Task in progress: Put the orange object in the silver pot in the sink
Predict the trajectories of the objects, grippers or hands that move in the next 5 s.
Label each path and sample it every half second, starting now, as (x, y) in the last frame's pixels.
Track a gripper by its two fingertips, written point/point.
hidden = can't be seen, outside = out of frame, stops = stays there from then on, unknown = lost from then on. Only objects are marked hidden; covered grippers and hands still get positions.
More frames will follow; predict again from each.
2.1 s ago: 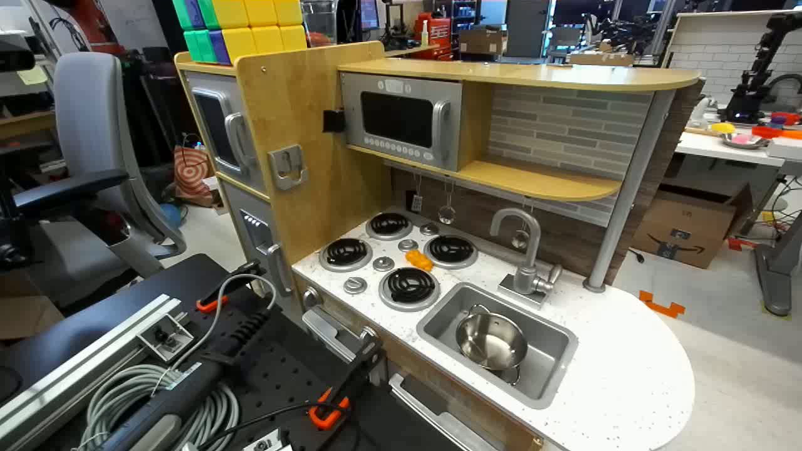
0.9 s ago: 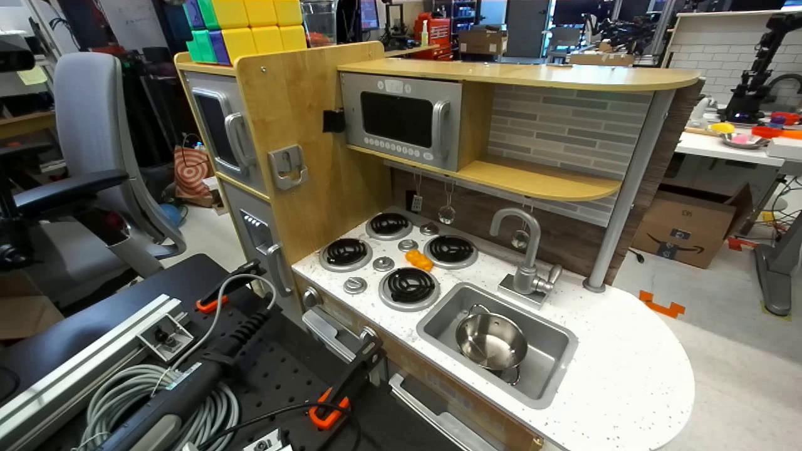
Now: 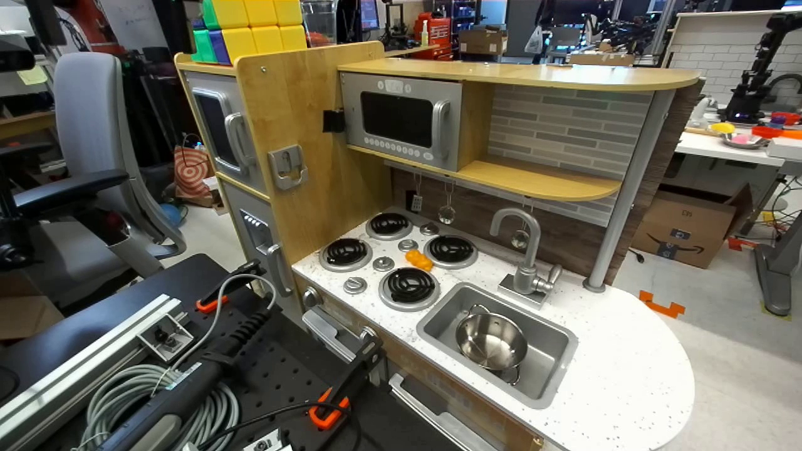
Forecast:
gripper: (187, 51)/(62, 45) (224, 79)/(121, 85) (290, 154)/(217, 165) (343, 166)/(283, 172) (347, 165)/(288, 171) (378, 196)/(331, 206) (418, 214)/(378, 221) (436, 218)/(396, 226) (431, 227)/(392, 234) (437, 248)/(397, 250) (417, 251)/(379, 251)

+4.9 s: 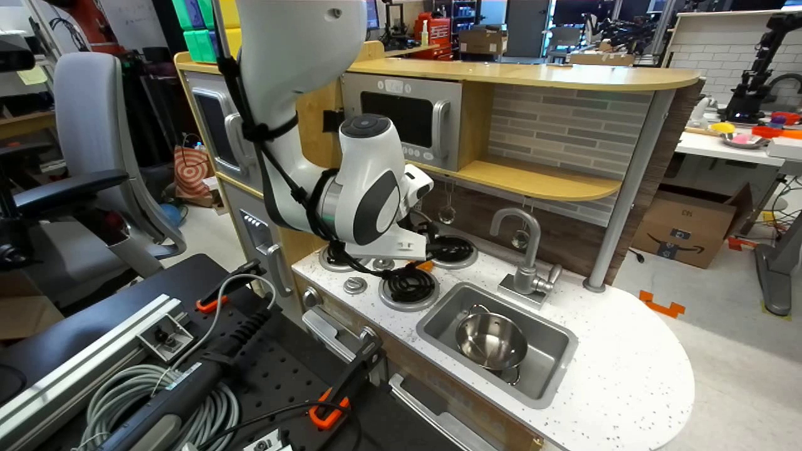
orange toy food piece: (419, 261) (419, 261) (419, 261) (419, 261) (418, 261) (417, 260) (415, 258) (414, 256) hidden (487, 331) (492, 340)
gripper: (418, 254)/(380, 253) (424, 237)/(388, 239) (438, 244)/(403, 246) (449, 256)/(413, 257) (441, 261)/(406, 262) (426, 263)/(405, 263) (421, 262)/(412, 261) (422, 264)/(412, 263) (457, 285)/(446, 281) (487, 314)/(477, 306) (500, 371)/(493, 360)

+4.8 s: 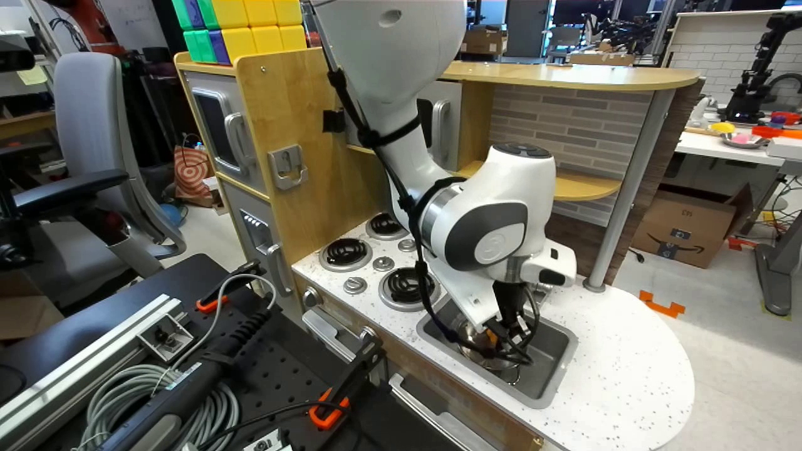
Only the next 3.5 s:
orange toy food piece: (493, 338) (491, 343) (492, 338) (493, 332) (495, 329) (500, 338) (503, 362) (479, 355)
silver pot: (491, 342) (497, 347) (499, 347) (502, 347) (504, 347) (509, 349) (511, 351) (489, 341)
gripper: (501, 348)/(493, 338) (487, 363)/(481, 353) (472, 336)/(468, 327) (481, 340)/(477, 331) (484, 341)/(480, 332) (491, 343)/(487, 334) (488, 366)/(484, 354) (481, 353)/(467, 322)

